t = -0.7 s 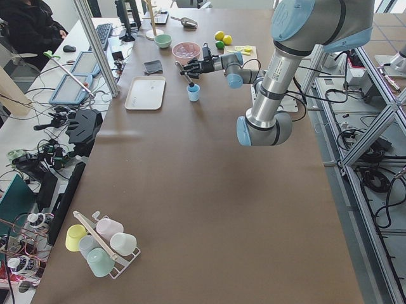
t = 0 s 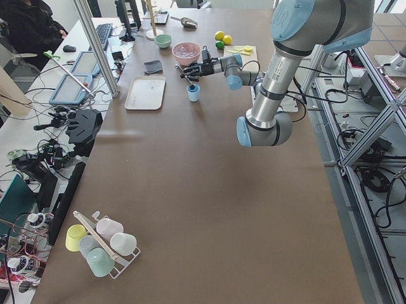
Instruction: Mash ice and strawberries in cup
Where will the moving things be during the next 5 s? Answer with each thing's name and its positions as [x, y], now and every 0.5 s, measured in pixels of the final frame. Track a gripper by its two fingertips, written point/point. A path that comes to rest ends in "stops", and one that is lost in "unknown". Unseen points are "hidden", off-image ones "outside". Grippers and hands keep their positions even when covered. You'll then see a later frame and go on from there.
steel muddler with black tip: [185, 77] [185, 74] [185, 71] [176, 82] [159, 104] [171, 159] [171, 175] hidden hidden hidden [172, 177]
robot's left gripper: [180, 77]/[180, 73] [182, 83]/[182, 79] [182, 75]/[182, 71] [161, 70]/[161, 65] [154, 118]/[154, 114] [166, 165]/[167, 160] [161, 183]/[163, 178] [165, 180]/[167, 175] [160, 186]/[165, 172] [146, 203]/[149, 182] [162, 233]/[164, 208]

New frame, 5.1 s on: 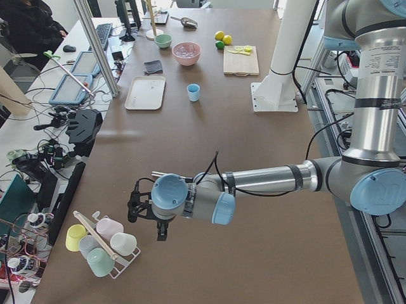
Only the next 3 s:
robot's left gripper: [171, 238]/[172, 212] [182, 234]/[183, 209] [163, 216]/[166, 191] [155, 201]/[160, 177] [156, 204]/[161, 180] [153, 199]/[160, 177] [157, 199]/[162, 177]

